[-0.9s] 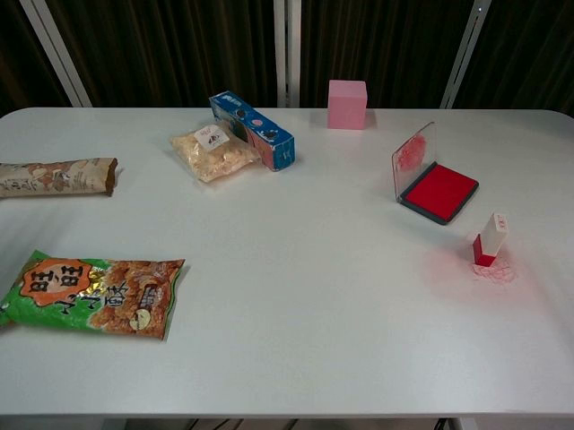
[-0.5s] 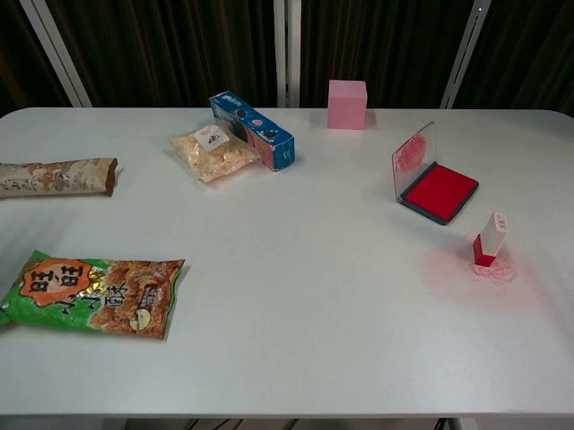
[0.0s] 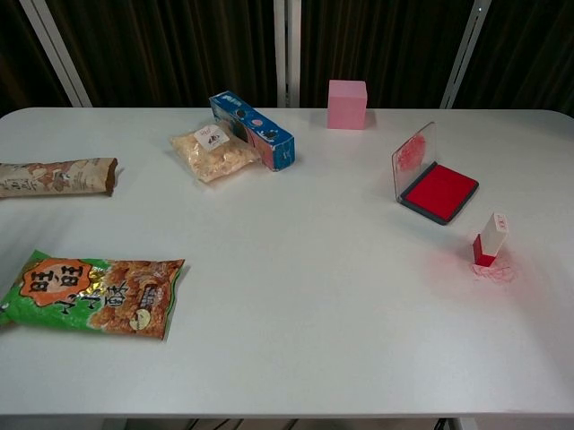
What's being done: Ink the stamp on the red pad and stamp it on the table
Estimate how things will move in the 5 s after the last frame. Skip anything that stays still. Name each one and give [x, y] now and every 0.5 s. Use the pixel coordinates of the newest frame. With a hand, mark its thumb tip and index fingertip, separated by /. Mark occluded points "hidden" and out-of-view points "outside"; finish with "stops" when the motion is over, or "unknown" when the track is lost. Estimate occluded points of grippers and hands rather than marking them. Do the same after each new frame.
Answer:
white stamp with red base: [490, 240] [490, 240] [490, 240] [489, 240] [486, 240] [484, 240] [483, 240] [483, 240] [483, 239] [485, 238] [485, 202]
silver and black robot hand: outside [571, 219]/[492, 160] [545, 228]/[481, 184] [511, 238]/[465, 211] [496, 243]/[458, 218] [490, 245]/[456, 219] [495, 242]/[462, 215] [492, 245]/[466, 223] [486, 248]/[472, 231] [484, 248]/[476, 231] [485, 212]/[479, 193]

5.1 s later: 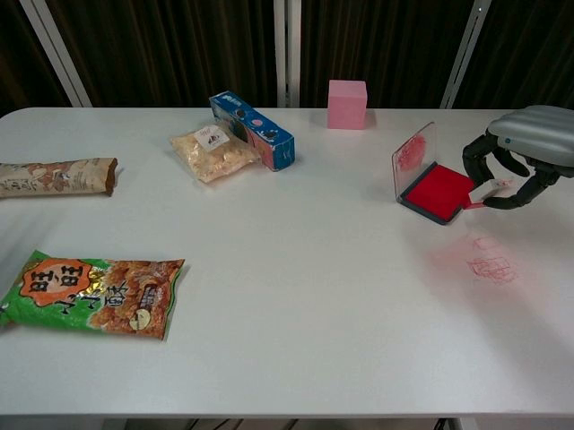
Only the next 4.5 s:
white stamp with red base: [485, 193] [452, 169] [436, 179] [437, 180] [449, 166] [501, 202] [505, 236] stops
silver and black robot hand: [485, 202]/[480, 184] [448, 178]/[441, 161] [433, 186]/[426, 170] [435, 187]/[427, 172] [446, 174]/[440, 159] [500, 211]/[490, 196] [504, 245]/[494, 230] [501, 248]/[489, 235] [505, 243]/[480, 232] [546, 168]/[517, 148]

